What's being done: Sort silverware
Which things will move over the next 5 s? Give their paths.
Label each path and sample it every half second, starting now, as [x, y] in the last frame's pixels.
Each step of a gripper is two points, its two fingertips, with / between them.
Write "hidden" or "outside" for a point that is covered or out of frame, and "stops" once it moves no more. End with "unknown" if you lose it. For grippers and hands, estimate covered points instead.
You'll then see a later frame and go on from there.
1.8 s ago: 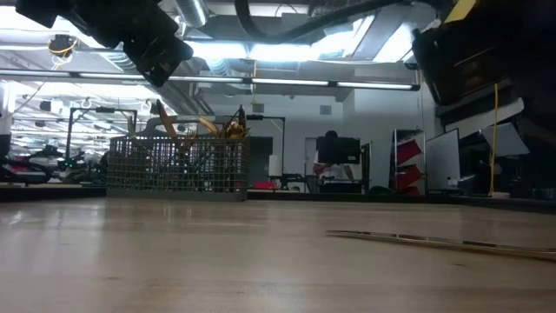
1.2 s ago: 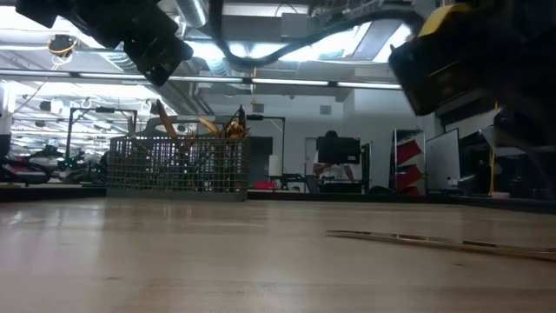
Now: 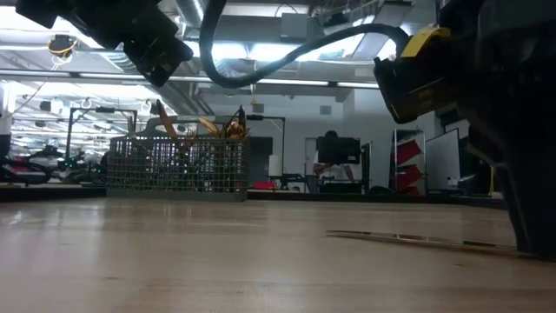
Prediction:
robot's left gripper: [191, 56]/[177, 36] [191, 56]/[177, 36] [192, 55]/[178, 34] [193, 54]/[178, 33] [216, 10]/outside [326, 68]/[314, 52] [461, 164]/[472, 163] [456, 229]/[464, 241] [435, 253]/[438, 261] [430, 258]/[430, 258] [448, 223]/[450, 224]
robot's right gripper: outside outside outside outside [544, 168]/[544, 169] outside outside outside outside outside outside

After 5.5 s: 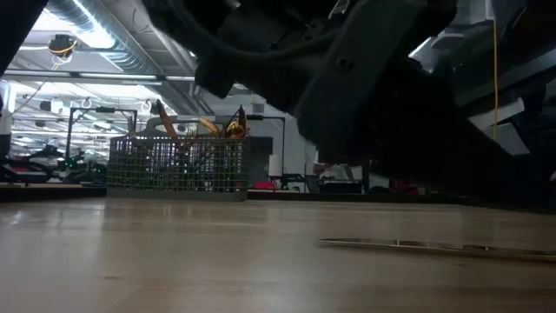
gold knife with green handle: [518, 252] [518, 252] [512, 253] [501, 253] [488, 251] [476, 250] [472, 250] [471, 250] [469, 250] [445, 237] [414, 220]
robot's left gripper: [521, 183]/[543, 187] [515, 243]/[538, 256] [467, 276]/[480, 290] [399, 278]/[400, 283] [383, 261]/[384, 263] [381, 263]/[382, 265] [390, 259]/[390, 260] [389, 255]/[389, 255] [331, 229]/[331, 229] [276, 82]/[275, 82] outside
robot's right gripper: outside outside outside outside outside/[549, 216] [505, 256]/[486, 243] [516, 274]/[498, 262] [520, 275]/[512, 270] [528, 280]/[520, 275] [509, 273]/[503, 269] [481, 259]/[476, 256]

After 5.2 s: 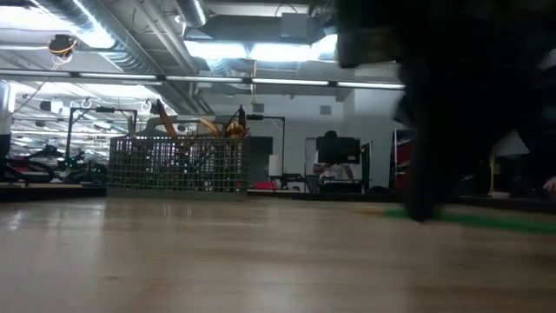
gold knife with green handle: [401, 214] [243, 90] [213, 58] [233, 77] [222, 66] [212, 57] [210, 53] [209, 51] [209, 51] [209, 52] [201, 53]
robot's left gripper: outside outside outside outside [118, 69]/[119, 68] [125, 63]/[132, 50] [154, 55]/[163, 42] [183, 44]/[190, 30] [198, 44]/[204, 31] [201, 38]/[201, 38] [196, 37]/[196, 37]
robot's right gripper: [431, 226]/[428, 225] [258, 97]/[259, 100] [226, 65]/[228, 64] [242, 84]/[243, 83] [228, 69]/[230, 68] [220, 62]/[222, 62] stops

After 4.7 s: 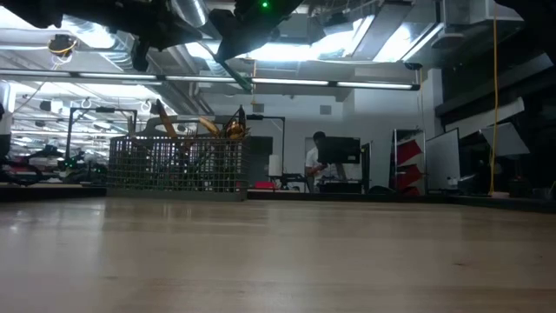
gold knife with green handle: [208, 52] [196, 53] [176, 74] [174, 98] [182, 127] [186, 138] [186, 142] stops
robot's left gripper: [201, 37]/[201, 37] [189, 35]/[189, 35] [176, 56]/[176, 56] [169, 74]/[169, 74] [182, 108]/[183, 108] [185, 95]/[192, 94] [159, 45]/[163, 43] [141, 54]/[141, 52] [154, 73]/[154, 73] [152, 87]/[152, 86] [152, 87]/[152, 87]
robot's right gripper: [218, 61]/[221, 60] [220, 62]/[228, 60] [279, 51]/[283, 50] [330, 66]/[334, 60] [325, 64]/[330, 59] [295, 64]/[299, 60] [318, 40]/[321, 43] [365, 74]/[367, 80] [402, 49]/[400, 58] [406, 71]/[403, 78] [412, 98]/[408, 104]

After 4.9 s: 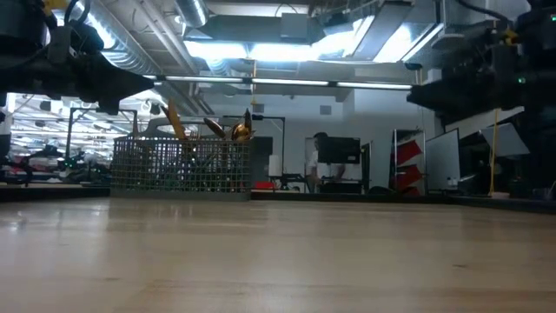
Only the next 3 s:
robot's right gripper: [409, 93]/[406, 99] [426, 68]/[419, 75] [443, 73]/[433, 82] [439, 82]/[430, 91] stops

